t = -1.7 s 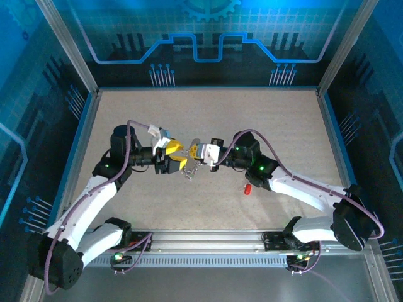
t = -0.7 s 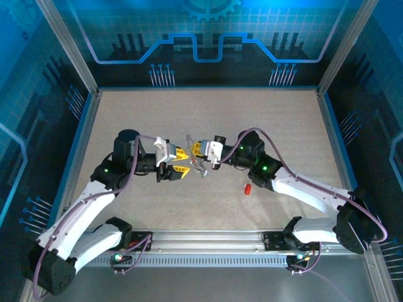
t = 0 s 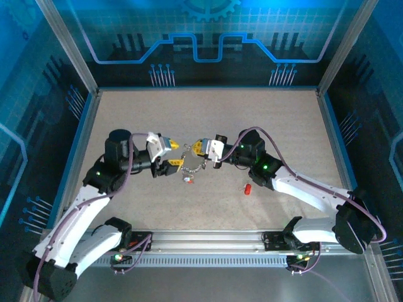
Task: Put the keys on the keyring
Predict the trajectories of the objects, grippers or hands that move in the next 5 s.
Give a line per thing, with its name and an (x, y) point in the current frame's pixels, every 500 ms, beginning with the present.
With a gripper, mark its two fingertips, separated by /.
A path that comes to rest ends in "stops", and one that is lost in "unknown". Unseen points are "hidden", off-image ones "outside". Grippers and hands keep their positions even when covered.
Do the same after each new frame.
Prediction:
robot's left gripper: (179, 147)/(184, 161) (183, 148)/(186, 159) (184, 146)/(187, 158) (185, 150)/(187, 159) (183, 151)/(186, 161) (181, 150)/(185, 163) (186, 149)/(188, 159) (192, 152)/(193, 158) (192, 152)/(193, 156) (191, 152)/(191, 156) (193, 155)/(193, 155)
robot's right gripper: (194, 146)/(194, 146) (194, 147)/(194, 147) (194, 148)/(194, 148) (194, 148)/(194, 148) (194, 149)/(194, 148) (194, 149)/(194, 149) (194, 152)/(194, 152) (193, 153)/(193, 153) (194, 154)/(194, 154) (194, 155)/(194, 155) (194, 155)/(195, 151)

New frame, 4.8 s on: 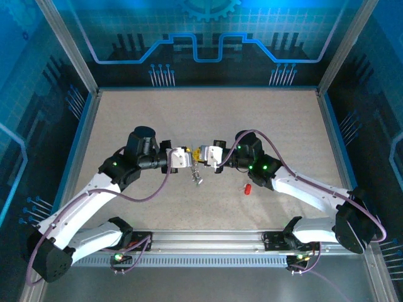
metal keyring holder with keys: (196, 165) (198, 168) (200, 171) (201, 173) (201, 172) (201, 171) (203, 171) (203, 171) stops
robot's left gripper: (192, 154)/(192, 155) (196, 157)/(196, 158) (198, 160)/(198, 160) (200, 161)/(200, 162) (199, 156)/(199, 166) (193, 157)/(194, 168) (197, 154)/(198, 163) (198, 156)/(198, 162) (193, 154)/(194, 162) (195, 155)/(196, 165) (199, 157)/(199, 164)
robot's right gripper: (194, 154)/(194, 154) (200, 158)/(201, 152) (203, 161)/(203, 155) (202, 163)/(203, 157) (202, 160)/(202, 160) (204, 159)/(204, 159) (203, 157)/(203, 157) (202, 157)/(202, 157) (204, 159)/(204, 159) stops

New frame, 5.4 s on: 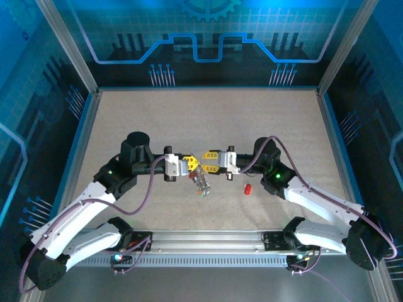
metal keyring holder with keys: (200, 176) (190, 172) (190, 170) (192, 171) (195, 171) (195, 171) (198, 169) (200, 170) stops
robot's left gripper: (198, 162)/(198, 163) (191, 158)/(191, 159) (191, 160)/(191, 161) (197, 158)/(197, 159) (195, 159)/(195, 160) (194, 159)/(194, 160) (190, 152)/(191, 164) (193, 150)/(194, 158) (194, 152)/(195, 158) (197, 156)/(197, 162) (197, 158)/(197, 163)
robot's right gripper: (202, 165)/(202, 158) (197, 162)/(197, 156) (197, 162)/(197, 155) (199, 161)/(199, 156) (199, 160)/(199, 159) (196, 159)/(196, 159) (201, 156)/(201, 155) (201, 156)/(201, 156) (200, 158)/(200, 158) stops

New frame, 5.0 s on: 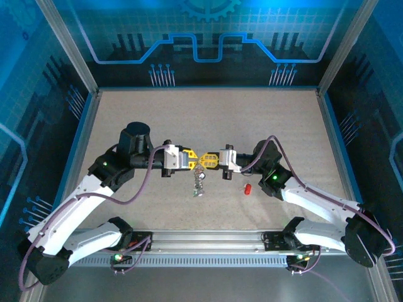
robot's left gripper: (197, 158)/(197, 163) (198, 159)/(198, 160) (192, 162)/(192, 163) (191, 164)/(191, 164) (194, 164)/(194, 164) (196, 166)/(196, 167) (196, 167)/(196, 168) (192, 158)/(192, 168) (196, 151)/(198, 159) (199, 154)/(200, 161) (199, 160)/(199, 161)
robot's right gripper: (199, 160)/(199, 160) (200, 161)/(200, 158) (201, 162)/(202, 155) (198, 165)/(198, 158) (196, 166)/(197, 163) (198, 168)/(198, 166) (200, 167)/(200, 167) (204, 156)/(204, 156) (203, 158)/(203, 158) (202, 158)/(202, 158) (201, 161)/(201, 160)

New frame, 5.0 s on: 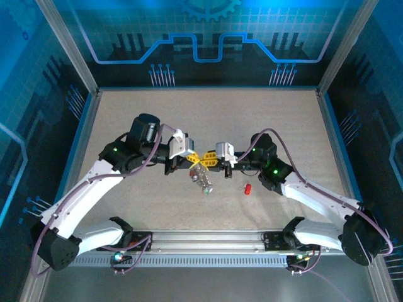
metal keyring holder with keys: (201, 176) (196, 175) (198, 172) (206, 172) (202, 175) (198, 177) (199, 176) (198, 175) (202, 167) (197, 172) (198, 172)
robot's left gripper: (199, 160)/(199, 161) (198, 158)/(198, 158) (198, 155)/(198, 155) (201, 158)/(201, 158) (200, 160)/(200, 160) (199, 163)/(199, 164) (198, 164)/(198, 164) (196, 159)/(196, 164) (192, 159)/(193, 167) (194, 153)/(195, 159) (194, 158)/(195, 160)

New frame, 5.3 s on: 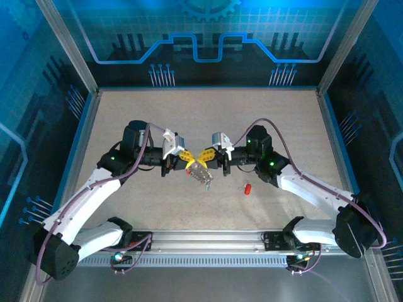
metal keyring holder with keys: (199, 172) (200, 174) (201, 176) (199, 176) (195, 181) (195, 183) (197, 184) (198, 185) (198, 188) (199, 190) (199, 192)
robot's left gripper: (194, 160)/(194, 160) (194, 163)/(194, 163) (195, 165)/(195, 166) (194, 165)/(194, 166) (193, 168)/(193, 169) (196, 169)/(196, 170) (198, 171)/(198, 172) (191, 166)/(191, 180) (188, 174)/(188, 178) (186, 181)/(186, 182) (187, 187)/(186, 188)
robot's right gripper: (198, 159)/(198, 159) (198, 162)/(198, 162) (198, 164)/(198, 164) (199, 164)/(199, 161) (201, 170)/(201, 164) (201, 174)/(201, 167) (201, 173)/(201, 173) (202, 175)/(202, 175) (202, 181)/(201, 181) (202, 180)/(202, 180) (204, 189)/(204, 189)

